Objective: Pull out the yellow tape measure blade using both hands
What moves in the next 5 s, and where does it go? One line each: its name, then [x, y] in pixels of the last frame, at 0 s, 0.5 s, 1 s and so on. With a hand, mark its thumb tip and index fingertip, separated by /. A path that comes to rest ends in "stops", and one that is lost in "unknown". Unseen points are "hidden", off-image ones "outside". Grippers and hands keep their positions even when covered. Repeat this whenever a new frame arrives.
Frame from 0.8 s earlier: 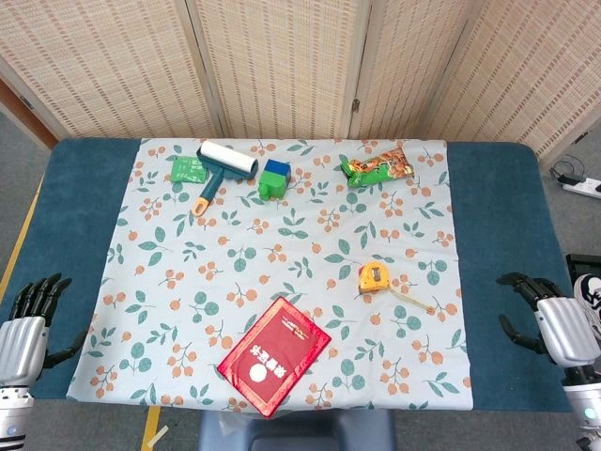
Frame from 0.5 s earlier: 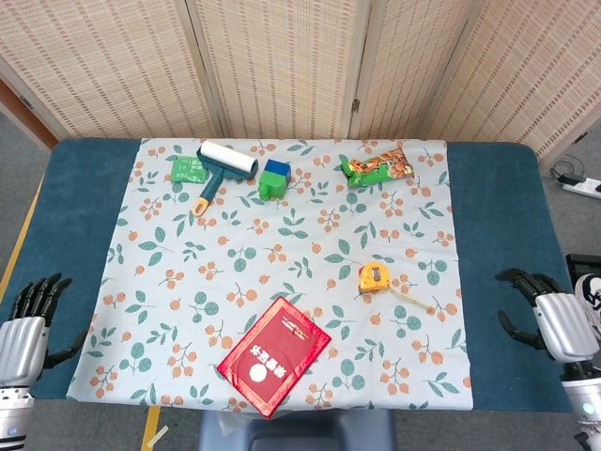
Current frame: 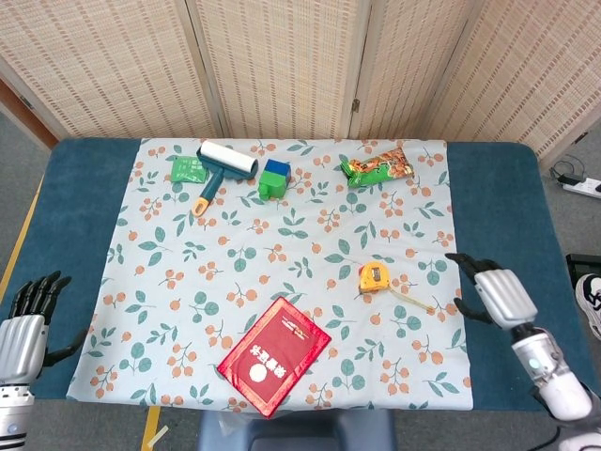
yellow tape measure: [374, 277] [374, 277] [373, 277] [372, 277] [343, 265] [303, 257] [277, 254] [268, 254] [266, 257] stops
left robot hand: [85, 331]/[70, 278] [82, 331]/[66, 278] [85, 328]/[69, 276] [88, 326]/[71, 274] [149, 294]/[141, 240] [207, 275]/[204, 218] [239, 273]/[239, 215] [253, 272]/[254, 215] stops
right robot hand: [455, 300]/[446, 255] [399, 286]/[378, 244] [388, 288]/[370, 253] [377, 289]/[361, 261] [347, 281]/[334, 248] [304, 273]/[296, 238] [278, 271]/[271, 234] [268, 271]/[262, 234] [265, 273]/[259, 237] stops

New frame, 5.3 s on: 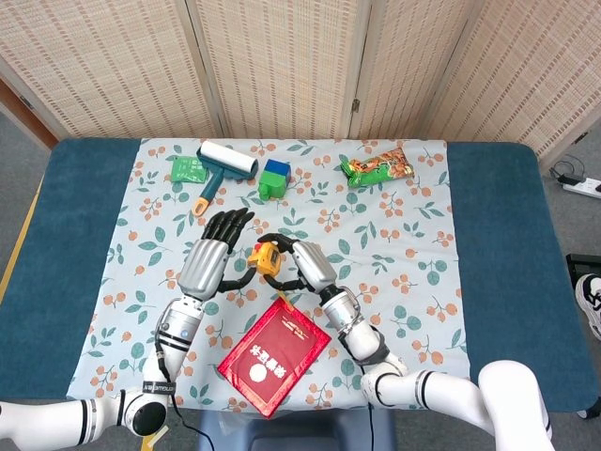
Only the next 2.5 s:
yellow tape measure: [266, 259] [267, 258] [269, 255] [272, 253] [285, 254] [316, 259]
left robot hand: [254, 269]/[254, 213] [251, 262]/[254, 216] [244, 254]/[256, 231] [239, 249]/[254, 245] [225, 242]/[239, 241] [199, 232]/[213, 231]
right robot hand: [265, 275]/[258, 240] [266, 274]/[260, 238] [268, 272]/[262, 237] [271, 270]/[265, 234] [285, 270]/[279, 235] [316, 275]/[309, 240]

